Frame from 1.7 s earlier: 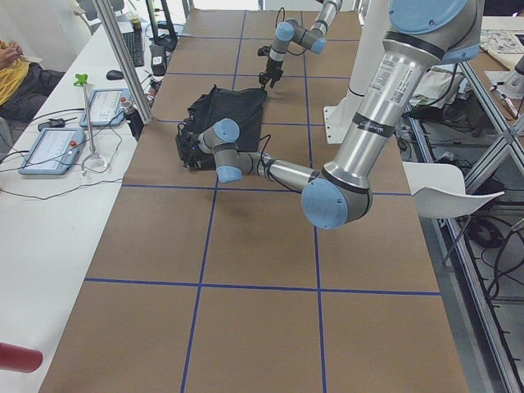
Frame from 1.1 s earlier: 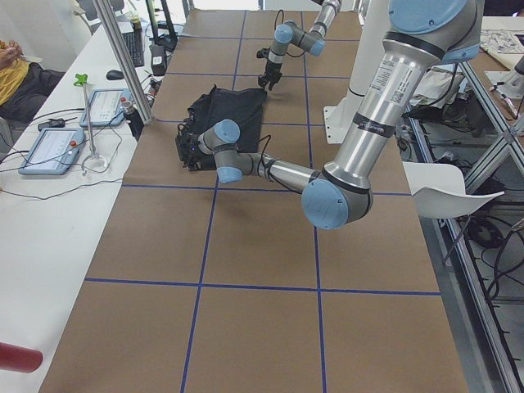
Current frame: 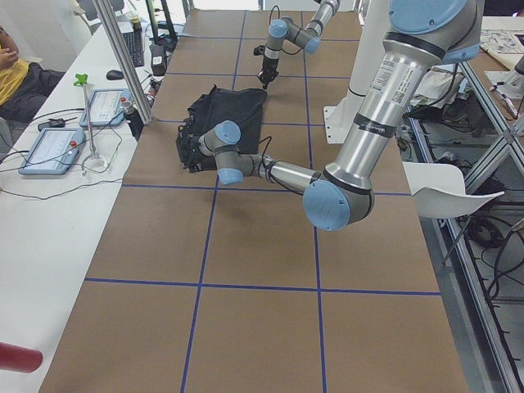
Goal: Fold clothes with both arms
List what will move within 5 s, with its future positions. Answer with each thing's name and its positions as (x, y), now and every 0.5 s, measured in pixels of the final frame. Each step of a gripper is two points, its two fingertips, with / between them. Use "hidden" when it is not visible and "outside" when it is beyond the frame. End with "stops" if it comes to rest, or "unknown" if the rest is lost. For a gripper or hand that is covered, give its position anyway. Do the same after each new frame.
black t-shirt: (227, 125) (227, 125) (227, 125) (227, 125) (227, 125) (235, 123) (253, 116) (271, 110) stops
robot's left gripper: (185, 167)/(181, 153) (185, 167)/(181, 153) (185, 167)/(181, 153) (185, 167)/(182, 153) (185, 167)/(182, 153) (186, 167)/(182, 153) (186, 164)/(183, 150) (189, 155)/(185, 141) (208, 140)/(204, 126) (251, 141)/(246, 127) (271, 148)/(266, 137)
robot's right gripper: (265, 88)/(265, 88) (263, 88)/(264, 87) (257, 91)/(266, 90) (256, 91)/(269, 89) (260, 92)/(264, 91) (265, 90)/(265, 90) (284, 76)/(284, 76) (321, 71)/(322, 70) (328, 80)/(336, 74) (302, 80)/(315, 74) (273, 80)/(288, 77)

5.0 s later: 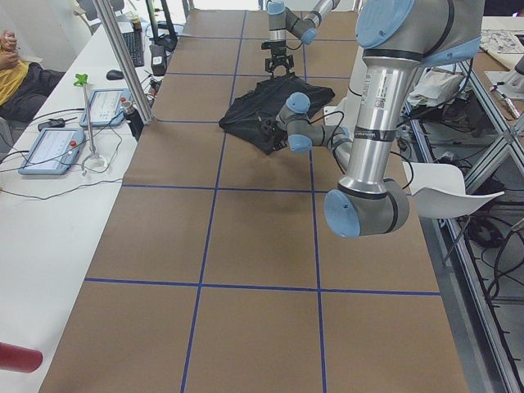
black t-shirt: (273, 111) (273, 111) (273, 111) (270, 111) (264, 111) (258, 111) (246, 115) (237, 118) stops
robot's left gripper: (271, 148)/(265, 137) (273, 150)/(268, 140) (271, 151)/(267, 143) (269, 149)/(269, 149) (252, 141)/(252, 141) (205, 129)/(205, 129) (179, 118)/(179, 118) (176, 120)/(174, 105) (188, 140)/(186, 121) (196, 157)/(195, 138) (196, 160)/(195, 140)
robot's right gripper: (274, 80)/(288, 77) (268, 78)/(283, 75) (268, 77)/(282, 75) (268, 78)/(282, 75) (267, 77)/(282, 75) (265, 74)/(279, 72) (259, 71)/(274, 70) (258, 81)/(271, 80) (278, 101)/(285, 93) (290, 105)/(291, 97) (290, 107)/(290, 102)

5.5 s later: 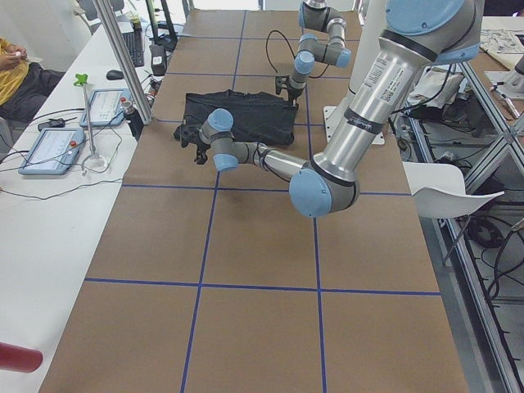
robot's right gripper: (290, 108)/(289, 104) (289, 105)/(289, 105) (289, 94)/(289, 94) (297, 92)/(297, 92) (291, 91)/(292, 85) (284, 98)/(292, 90) (278, 97)/(289, 93) stops

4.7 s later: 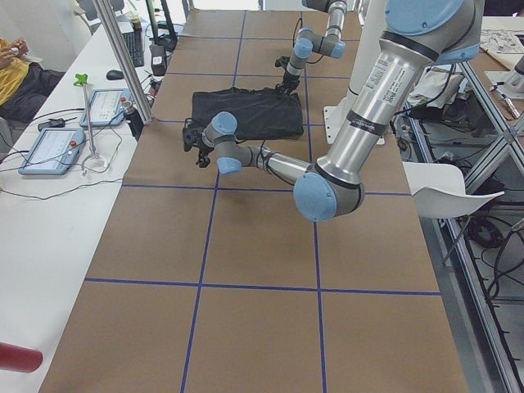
robot's left gripper: (198, 163)/(196, 143) (198, 162)/(196, 143) (198, 162)/(196, 143) (201, 157)/(198, 137) (237, 139)/(231, 119) (278, 138)/(271, 121) (294, 140)/(288, 125) (298, 139)/(292, 126) (302, 138)/(296, 126) (302, 136)/(298, 126) (300, 127)/(300, 127)

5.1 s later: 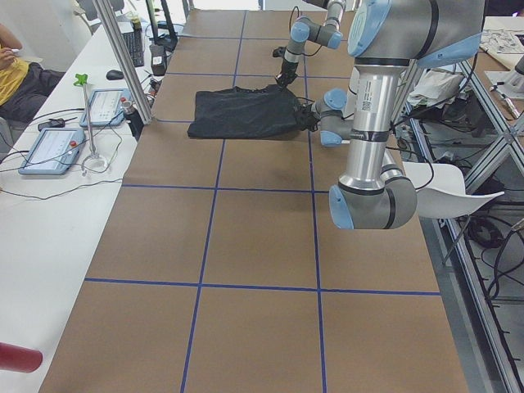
black t-shirt: (246, 112) (249, 109) (242, 109) (233, 109) (230, 110) (228, 111) stops
robot's left gripper: (301, 123)/(301, 122) (300, 96)/(300, 95) (254, 91)/(254, 90) (221, 110)/(220, 109) (191, 128)/(186, 118) (188, 125)/(180, 107) (193, 138)/(193, 118) (188, 180)/(198, 163) (182, 237)/(202, 220) (185, 267)/(206, 247) (193, 255)/(211, 233)
robot's right gripper: (282, 91)/(283, 90) (286, 77)/(287, 77) (263, 72)/(264, 72) (237, 83)/(238, 83) (206, 87)/(214, 85) (201, 83)/(216, 80) (208, 71)/(218, 66) (225, 43)/(228, 36) (245, 23)/(244, 15) (256, 16)/(254, 9) (256, 15)/(254, 8)

